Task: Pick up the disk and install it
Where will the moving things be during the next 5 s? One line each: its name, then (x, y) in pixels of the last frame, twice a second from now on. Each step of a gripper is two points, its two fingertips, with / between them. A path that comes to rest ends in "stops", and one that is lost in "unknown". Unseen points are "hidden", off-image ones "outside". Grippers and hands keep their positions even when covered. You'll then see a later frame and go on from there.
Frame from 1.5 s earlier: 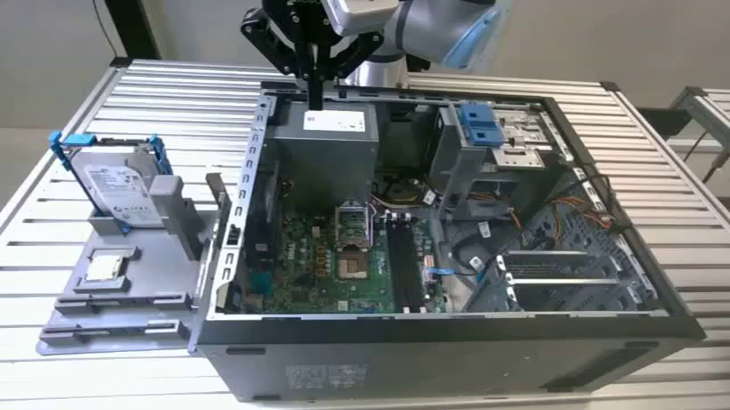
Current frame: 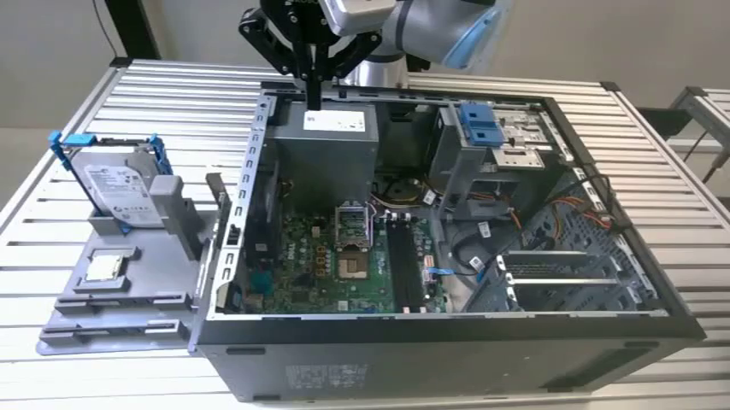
gripper: (318, 109)/(318, 109) (311, 109)/(311, 109) (301, 109)/(301, 109) (295, 109)/(295, 109) (291, 109)/(291, 109) (279, 108)/(279, 108) (264, 108)/(264, 108) (249, 108)/(249, 108) (234, 107)/(234, 107) (216, 107)/(216, 107) (195, 106)/(195, 106)

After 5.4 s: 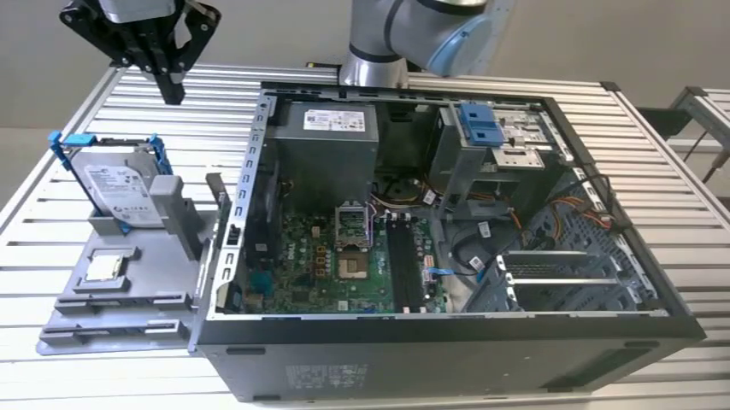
gripper: (179, 106)/(179, 106) (161, 106)/(161, 106) (144, 106)/(144, 106) (124, 106)/(124, 106) (102, 105)/(102, 105) (78, 106)/(78, 106) (55, 108)/(55, 108) (35, 110)/(35, 110) (13, 112)/(13, 112) (5, 113)/(5, 113) (26, 112)/(26, 112)

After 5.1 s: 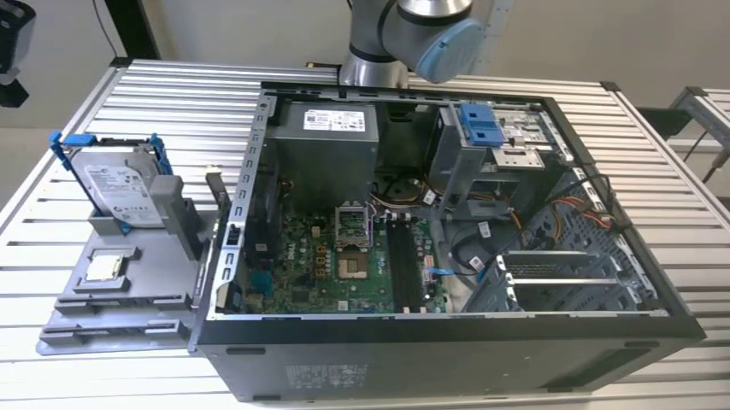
gripper: (31, 112)/(31, 112) (53, 115)/(53, 115) (54, 116)/(54, 116) (57, 111)/(57, 111) (59, 109)/(59, 109) (57, 109)/(57, 109) (55, 109)/(55, 109) (52, 108)/(52, 108) stops

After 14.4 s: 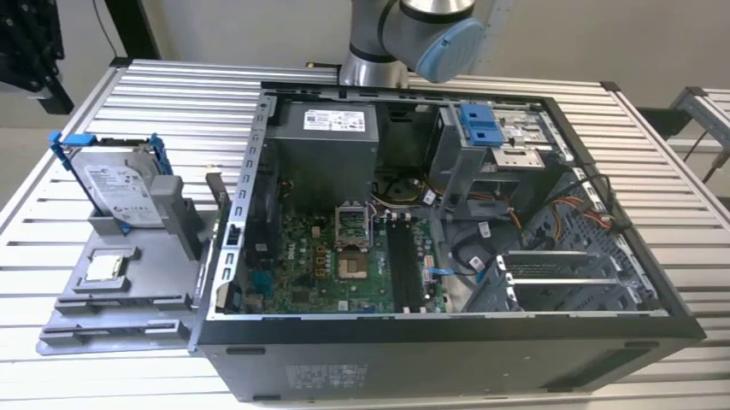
gripper: (64, 119)/(64, 119) (64, 118)/(64, 118) (63, 117)/(63, 117) (60, 119)/(60, 119) (60, 119)/(60, 119) (66, 88)/(42, 135) (67, 84)/(39, 137) (67, 84)/(39, 137) (67, 84)/(39, 137) (67, 84)/(39, 137) (70, 89)/(43, 142)

